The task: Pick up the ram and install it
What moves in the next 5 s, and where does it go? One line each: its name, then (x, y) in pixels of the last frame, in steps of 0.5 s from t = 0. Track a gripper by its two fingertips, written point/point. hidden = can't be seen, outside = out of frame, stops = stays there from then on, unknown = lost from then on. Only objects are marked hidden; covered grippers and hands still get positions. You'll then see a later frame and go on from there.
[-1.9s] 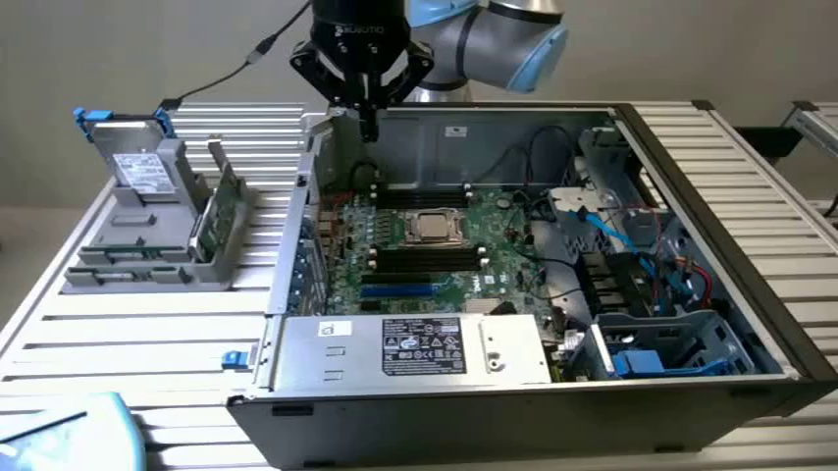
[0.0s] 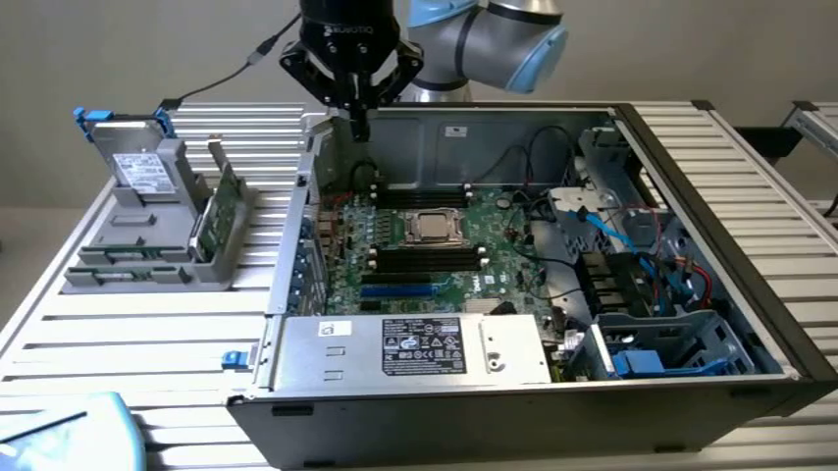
gripper: (363, 136)/(363, 136) (352, 136)/(352, 136) (341, 136)/(341, 136) (327, 136)/(327, 136) (314, 137)/(314, 137) (301, 137)/(301, 137) (287, 137)/(287, 137) (273, 137)/(273, 137) (253, 136)/(253, 136) (232, 136)/(232, 136) (210, 135)/(210, 135)

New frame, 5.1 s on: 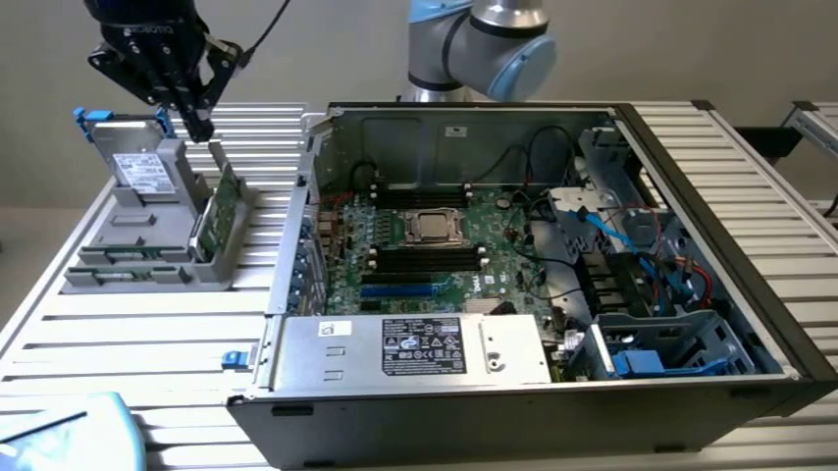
gripper: (206, 135)/(206, 135) (183, 134)/(183, 134) (160, 133)/(160, 133) (136, 132)/(136, 132) (113, 132)/(113, 132) (89, 131)/(89, 131) (70, 131)/(70, 131) stops

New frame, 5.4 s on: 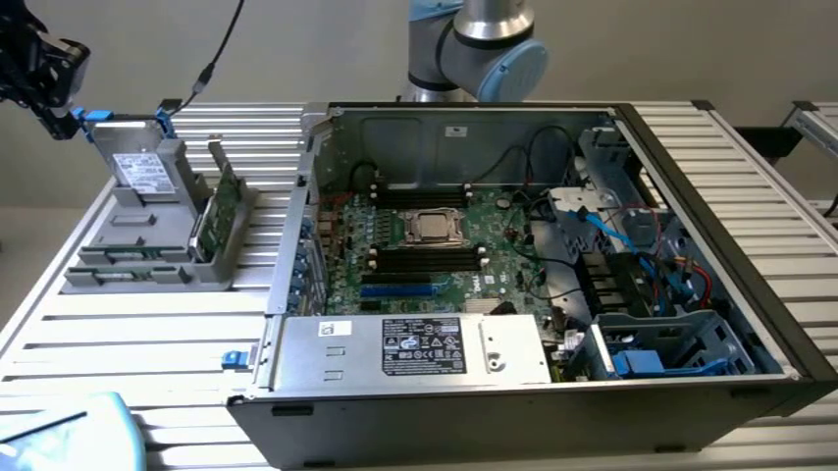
gripper: (67, 131)/(67, 131) (65, 131)/(65, 131) (63, 131)/(63, 131) (61, 132)/(61, 132) (59, 132)/(59, 132) (57, 133)/(57, 133) (55, 134)/(55, 134) (52, 135)/(52, 135) stops

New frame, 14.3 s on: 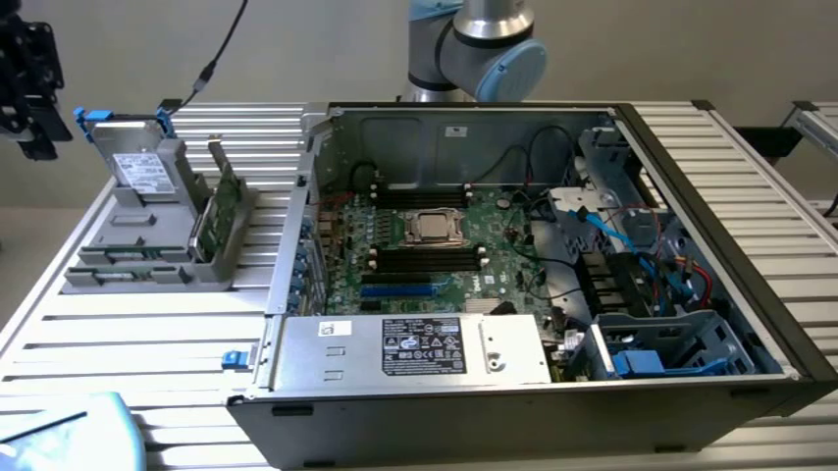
gripper: (59, 139)/(45, 155) (61, 142)/(47, 158) (64, 147)/(51, 163) (67, 150)/(54, 166) (71, 153)/(58, 170) (74, 157)/(62, 174) (79, 162)/(66, 179) (83, 167)/(72, 184) (88, 173)/(76, 189) (92, 179)/(82, 196) (96, 184)/(85, 200)

